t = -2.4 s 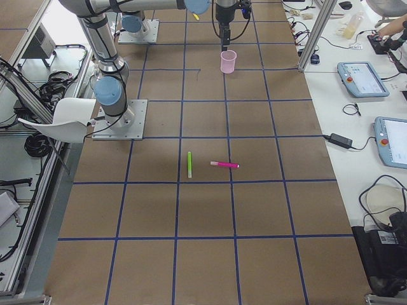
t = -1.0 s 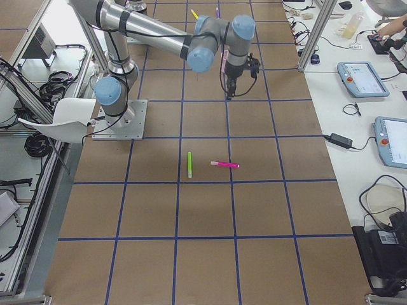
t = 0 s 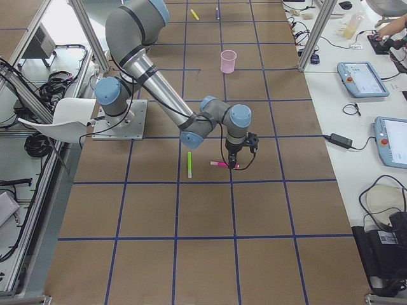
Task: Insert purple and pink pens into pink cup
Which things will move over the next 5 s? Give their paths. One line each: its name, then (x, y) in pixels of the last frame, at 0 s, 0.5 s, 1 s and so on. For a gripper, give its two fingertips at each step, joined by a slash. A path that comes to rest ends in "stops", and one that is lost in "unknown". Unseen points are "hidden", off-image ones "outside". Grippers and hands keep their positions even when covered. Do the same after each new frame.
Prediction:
pink pen: (225, 165) (225, 165) (225, 165) (231, 147) (238, 114) (238, 86) (237, 58) (236, 48) (235, 49) (234, 50) (232, 55)
near arm gripper: (231, 168)/(231, 163) (231, 168)/(231, 164) (230, 168)/(230, 164) (235, 150)/(235, 146) (242, 116)/(242, 113) (240, 88)/(240, 85) (238, 60)/(238, 57) (237, 50)/(237, 47) (236, 50)/(236, 47) (235, 50)/(235, 47) (236, 52)/(238, 50)

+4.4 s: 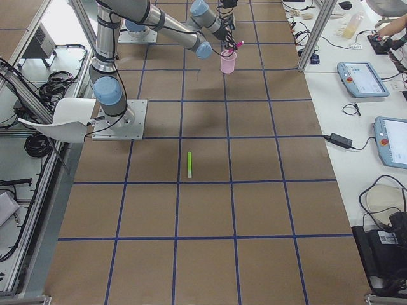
pink pen: (234, 49) (232, 54) (230, 60) stops
purple pen: hidden hidden (238, 5) hidden hidden hidden hidden hidden hidden hidden (230, 57)
near arm gripper: (235, 50)/(235, 47) (236, 52)/(237, 49) (236, 54)/(240, 52) (237, 64)/(238, 61) (231, 62)/(232, 58) (228, 58)/(228, 54) stops
far arm gripper: outside outside (237, 6)/(240, 6) outside outside outside outside outside outside outside (230, 49)/(233, 49)

